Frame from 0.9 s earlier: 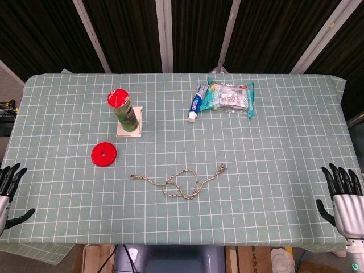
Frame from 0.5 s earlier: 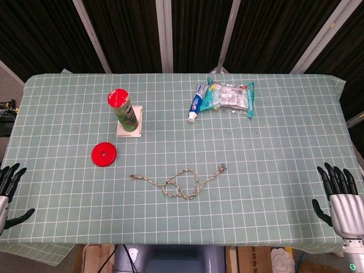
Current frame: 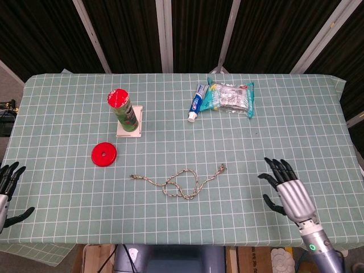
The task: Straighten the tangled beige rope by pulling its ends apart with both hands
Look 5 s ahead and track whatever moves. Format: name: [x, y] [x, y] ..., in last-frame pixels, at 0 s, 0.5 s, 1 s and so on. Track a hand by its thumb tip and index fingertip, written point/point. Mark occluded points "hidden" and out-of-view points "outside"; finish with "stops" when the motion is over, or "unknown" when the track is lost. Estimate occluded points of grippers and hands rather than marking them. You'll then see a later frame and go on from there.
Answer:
left hand: [34, 208]/[26, 167] [35, 208]/[27, 167] [36, 207]/[28, 166] [37, 207]/[28, 166] [37, 207]/[29, 166] [44, 207]/[38, 167] [78, 200]/[80, 169] [124, 187]/[128, 174] [145, 183]/[148, 176] [154, 184]/[156, 180] [151, 183]/[153, 179]
right hand: [264, 195]/[258, 177] [234, 188]/[229, 176] [214, 183]/[211, 176] [212, 182]/[210, 177] [212, 182]/[210, 178] [210, 184]/[210, 180] [213, 183]/[212, 179] [220, 182]/[220, 178] [224, 181]/[223, 177] [226, 179]/[226, 176] [230, 177]/[230, 174]

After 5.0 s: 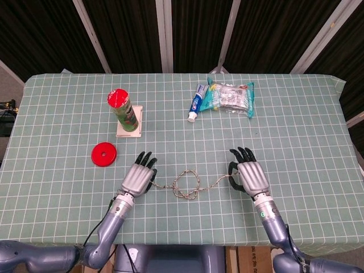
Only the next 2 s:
beige rope: [188, 184] [195, 176] [190, 175] [179, 180] [175, 183]
left hand: [151, 183]/[153, 179] [118, 173]/[119, 169] [87, 177]/[88, 174] [89, 186]/[91, 175] [85, 192]/[86, 163]
right hand: [230, 177]/[230, 174] [269, 167]/[269, 164] [289, 175]/[289, 171] [288, 179]/[287, 164] [291, 180]/[291, 155]

